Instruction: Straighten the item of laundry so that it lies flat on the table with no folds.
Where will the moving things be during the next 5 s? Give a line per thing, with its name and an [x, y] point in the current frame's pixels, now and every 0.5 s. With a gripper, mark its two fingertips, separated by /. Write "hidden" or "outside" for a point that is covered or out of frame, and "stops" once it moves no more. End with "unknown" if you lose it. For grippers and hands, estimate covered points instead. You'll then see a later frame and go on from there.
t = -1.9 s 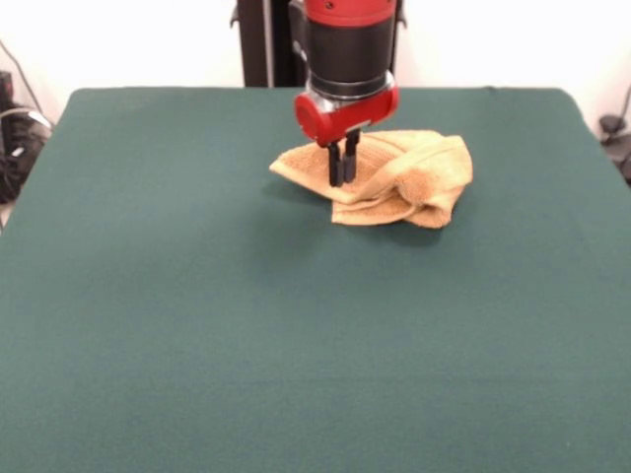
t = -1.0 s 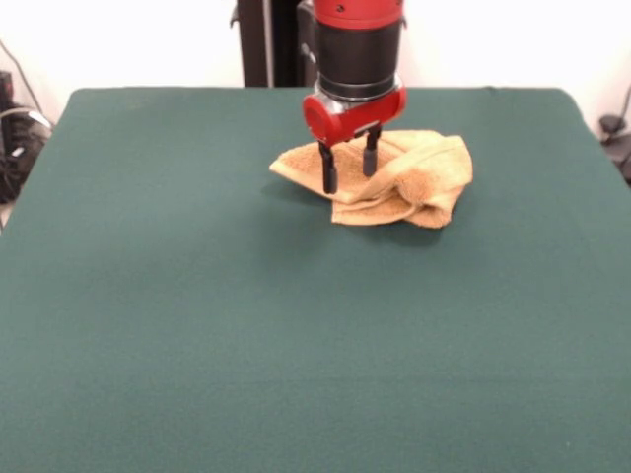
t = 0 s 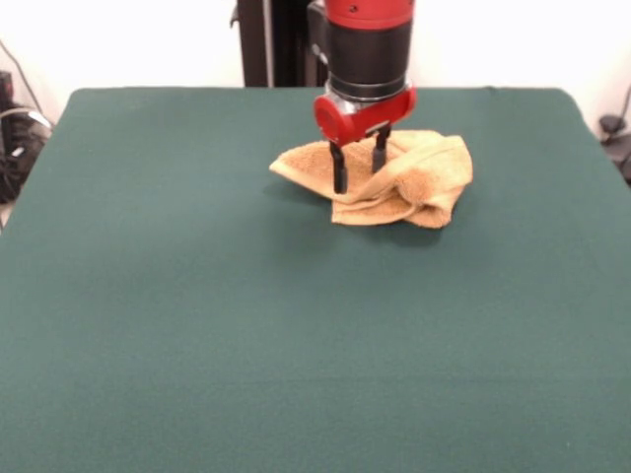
orange towel: [386, 175] [395, 174] [400, 177] [400, 177] [399, 177] [397, 174] [394, 171] [394, 175] [395, 180] [392, 179] [389, 177]
robot gripper: [340, 192]/[378, 174] [377, 195]/[411, 174] [386, 198]/[412, 181] [393, 194]/[406, 185] [393, 194]/[406, 184] [390, 188]/[403, 178] [384, 173]/[398, 165] [379, 164]/[396, 158] [376, 160]/[394, 155] [370, 149]/[389, 145] [365, 132]/[383, 130]

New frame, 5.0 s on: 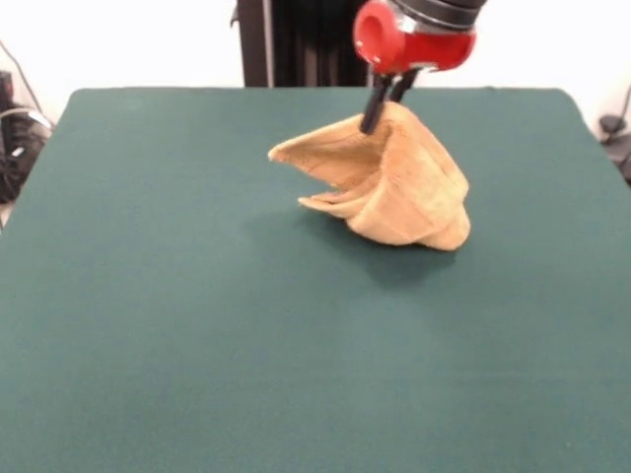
orange towel: [389, 177] [348, 197] [344, 209] [318, 213] [318, 211] [324, 213] [335, 205] [335, 204] [332, 197] [323, 194] [320, 196]
robot gripper: [365, 132]/[383, 130] [311, 138]/[329, 138] [304, 154]/[324, 156] [265, 145]/[287, 147] [267, 139]/[290, 142] [286, 142]/[310, 144] [302, 137]/[328, 139] [303, 135]/[328, 137] [297, 124]/[321, 126] [291, 108]/[316, 110] [298, 102]/[324, 104]

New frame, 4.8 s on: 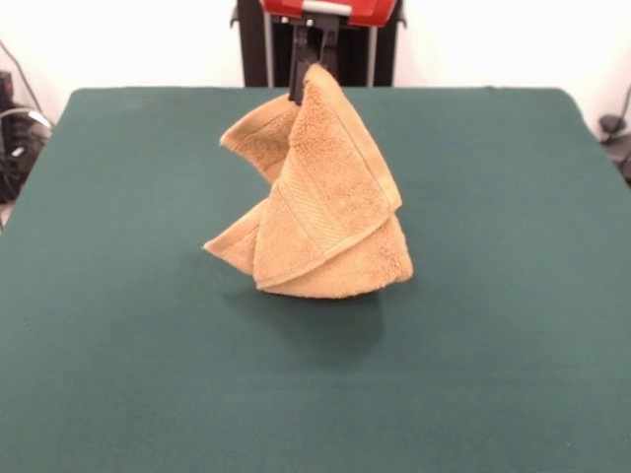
orange towel: [319, 196] [321, 196] [321, 194] [322, 198] [325, 202] [325, 197] [311, 183] [307, 179] [308, 177] [330, 179] [369, 178]
robot gripper: [296, 102]/[322, 104] [301, 102]/[326, 103] [301, 100]/[327, 102] [310, 96]/[337, 98] [314, 95]/[341, 97] [310, 87]/[336, 89] [293, 65]/[319, 67] [290, 59]/[316, 61] [294, 57]/[321, 59] [329, 57]/[354, 60] [381, 56]/[406, 59]

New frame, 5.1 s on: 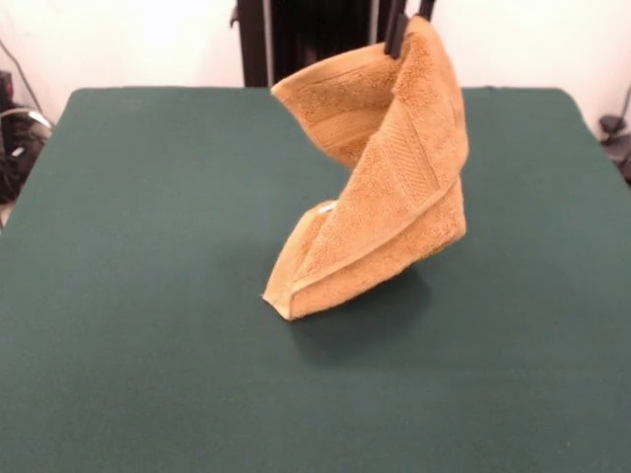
orange towel: [378, 177] [380, 197] [387, 227] [389, 236] [385, 233] [385, 227] [388, 227] [391, 233] stops
robot gripper: [391, 55]/[416, 59] [385, 85]/[409, 88] [381, 124]/[403, 126] [365, 132]/[385, 134] [357, 123]/[378, 126] [361, 116]/[382, 120] [369, 115]/[390, 119] [372, 125]/[393, 128] [373, 133]/[395, 136] [380, 132]/[402, 135] [381, 128]/[403, 132]

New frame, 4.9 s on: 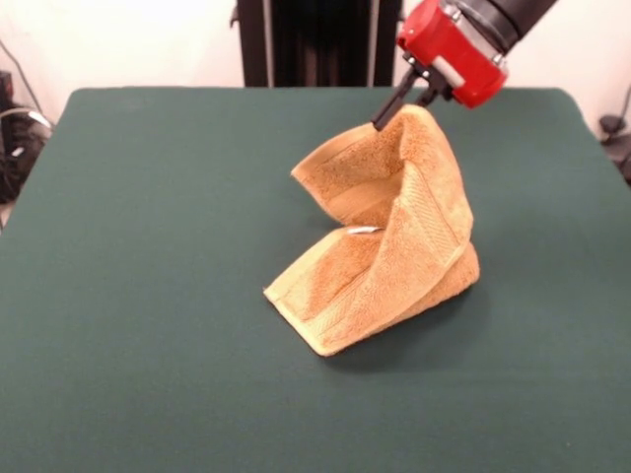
orange towel: [392, 234] [396, 230] [402, 229] [408, 238] [415, 245] [420, 247] [423, 249] [421, 250] [417, 250] stops
robot gripper: [377, 128]/[399, 132] [396, 125]/[419, 130] [422, 127]/[445, 132] [440, 144]/[464, 149] [458, 159]/[483, 165] [475, 166]/[499, 172] [482, 169]/[506, 176] [478, 169]/[502, 176] [463, 162]/[515, 181] [463, 161]/[514, 181] [449, 144]/[500, 167]

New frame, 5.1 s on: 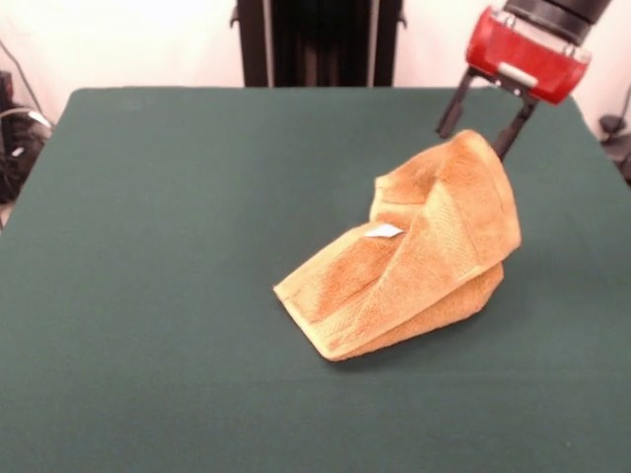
robot gripper: [442, 136]/[493, 160] [432, 128]/[488, 151] [459, 130]/[520, 149] [494, 139]/[557, 154] [484, 158]/[546, 171] [441, 150]/[498, 164] [409, 131]/[461, 147] [393, 129]/[445, 146] [388, 130]/[439, 148] [396, 133]/[447, 150] [405, 135]/[455, 151]

